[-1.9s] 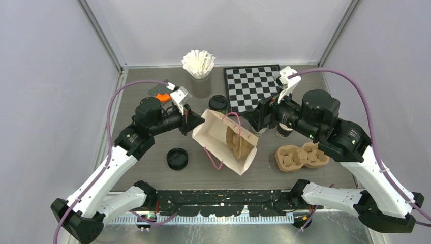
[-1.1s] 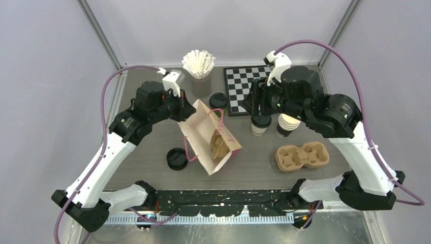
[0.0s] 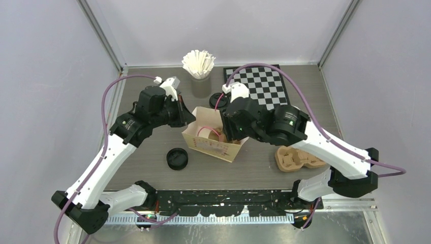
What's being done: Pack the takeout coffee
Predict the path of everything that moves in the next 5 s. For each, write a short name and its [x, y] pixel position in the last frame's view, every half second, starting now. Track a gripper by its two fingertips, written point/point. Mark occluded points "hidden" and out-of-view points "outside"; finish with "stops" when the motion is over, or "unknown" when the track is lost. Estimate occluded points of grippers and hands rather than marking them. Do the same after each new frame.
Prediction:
brown cardboard cup carrier: [223, 138] [222, 139] [222, 140] [222, 140] [223, 140] [221, 132] [221, 127] [222, 125] [221, 124] [220, 123] [218, 126]
robot's left gripper: [194, 118]/[195, 118] [194, 120]/[195, 120] [194, 121]/[195, 121] [195, 122]/[195, 122] [195, 123]/[196, 123] [195, 124]/[196, 124] [195, 124]/[196, 124] [194, 124]/[197, 124] [191, 127]/[197, 126] [193, 127]/[194, 127] [192, 127]/[193, 127]
robot's right gripper: [224, 131]/[234, 126] [226, 131]/[235, 127] [229, 134]/[240, 129] [231, 134]/[240, 130] [237, 129]/[238, 129] [235, 118]/[236, 118] [244, 111]/[245, 111] [249, 115]/[250, 115] [247, 118]/[248, 118] [245, 116]/[246, 116] [242, 120]/[244, 121]

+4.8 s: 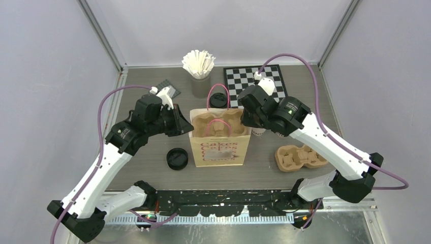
paper bag with pink handles: [220, 137] [219, 137] [220, 137] [221, 136] [221, 136] [220, 136] [222, 138] [225, 142] [225, 145] stops
brown cardboard cup carrier: [218, 125] [218, 130] [222, 138] [224, 141] [224, 141] [224, 141] [226, 142] [232, 144] stops
robot's right gripper: [242, 119]/[244, 119] [241, 122]/[243, 123] [237, 123]/[243, 125] [235, 118]/[239, 119] [238, 106]/[254, 108] [246, 118]/[257, 118] [246, 116]/[265, 111] [232, 118]/[237, 114] [231, 121]/[231, 121] [226, 115]/[227, 115] [222, 116]/[233, 111]

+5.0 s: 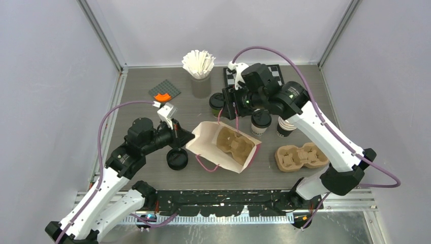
paper bag with pink handles: [224, 146] [224, 139] [216, 136] [215, 136] [214, 136] [214, 136] [219, 130] [217, 129] [211, 129] [218, 135] [218, 135]
brown cardboard cup carrier: [234, 144] [230, 144] [222, 141] [221, 141] [221, 140] [221, 140] [226, 138] [224, 139] [217, 141] [222, 142] [222, 139]
robot's left gripper: [194, 134]/[194, 135] [193, 129]/[194, 129] [186, 128]/[190, 127] [175, 126]/[186, 125] [176, 126]/[186, 125] [181, 124]/[182, 124] [185, 132]/[186, 132] [181, 129]/[182, 129] [171, 114]/[174, 113] [172, 112]/[177, 111] [184, 119]/[190, 118]
robot's right gripper: [223, 114]/[235, 109] [240, 106]/[258, 103] [252, 102]/[270, 103] [251, 114]/[265, 117] [244, 117]/[254, 119] [243, 115]/[243, 115] [243, 106]/[243, 106] [237, 108]/[237, 108] [238, 119]/[238, 119] [239, 119]/[249, 122] [246, 111]/[262, 111]

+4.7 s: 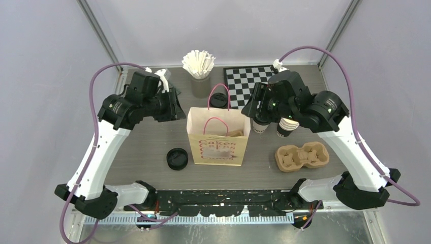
brown cardboard cup carrier: [222, 142] [223, 137] [223, 132] [222, 131] [222, 130] [222, 130] [222, 131] [220, 133] [218, 138] stops
robot's left gripper: [178, 116]/[185, 115] [189, 120]/[191, 120] [192, 115]/[193, 115] [195, 115]/[195, 116] [194, 115]/[194, 115] [192, 117]/[193, 117] [192, 118]/[192, 118] [192, 123]/[192, 123] [190, 130]/[190, 131] stops
robot's right gripper: [243, 112]/[258, 114] [245, 110]/[262, 109] [231, 107]/[248, 100] [227, 108]/[242, 99] [235, 104]/[245, 97] [214, 134]/[220, 126] [241, 103]/[258, 93] [261, 89]/[284, 88] [254, 101]/[273, 99] [256, 111]/[275, 109] [255, 112]/[273, 109]

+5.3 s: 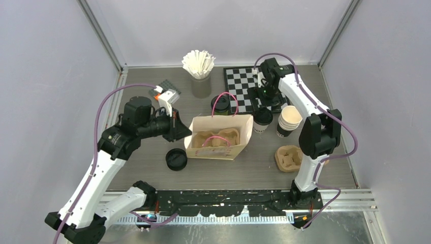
white coffee cup with black lid: [262, 121] [262, 121] [263, 122] [263, 123] [263, 123] [262, 112] [259, 98] [255, 94] [235, 110] [227, 120] [224, 127]
robot's left gripper: [191, 131]/[192, 132] [192, 132]/[192, 132] [192, 132]/[192, 132] [192, 132]/[192, 132] [192, 132]/[192, 132] [192, 131]/[193, 131] [192, 127]/[193, 127] [190, 120]/[196, 121] [184, 120]/[191, 120] [191, 118]/[192, 118] [201, 114]/[201, 114]
robot's right gripper: [255, 115]/[272, 110] [255, 117]/[271, 111] [256, 117]/[271, 111] [257, 117]/[272, 110] [258, 121]/[273, 114] [257, 114]/[272, 108] [254, 95]/[271, 87] [256, 94]/[276, 83] [233, 115]/[248, 98] [224, 128]/[234, 109] [225, 136]/[231, 115]

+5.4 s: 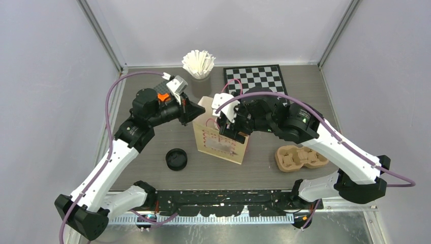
paper bag with pink handles: [221, 131] [219, 134] [218, 136] [217, 138] [218, 136] [219, 133] [219, 135] [216, 138] stops
white coffee cup with black lid: [227, 126] [226, 132] [225, 138] [225, 142] hidden hidden hidden hidden hidden hidden hidden
robot's left gripper: [204, 109]/[205, 109] [189, 103]/[195, 106] [185, 119]/[193, 121] [186, 121]/[193, 122] [194, 123]/[194, 123] [199, 120]/[200, 120] [188, 126]/[194, 130] [182, 134]/[190, 137] [185, 139]/[192, 142] [189, 143]/[189, 143] [192, 144]/[193, 144]
robot's right gripper: [227, 132]/[234, 110] [228, 138]/[233, 116] [225, 149]/[229, 127] [226, 153]/[229, 131] [226, 148]/[230, 126] [227, 143]/[231, 121] [230, 147]/[232, 125] [228, 151]/[229, 130] [225, 150]/[227, 129] [226, 151]/[227, 130] [228, 145]/[229, 124]

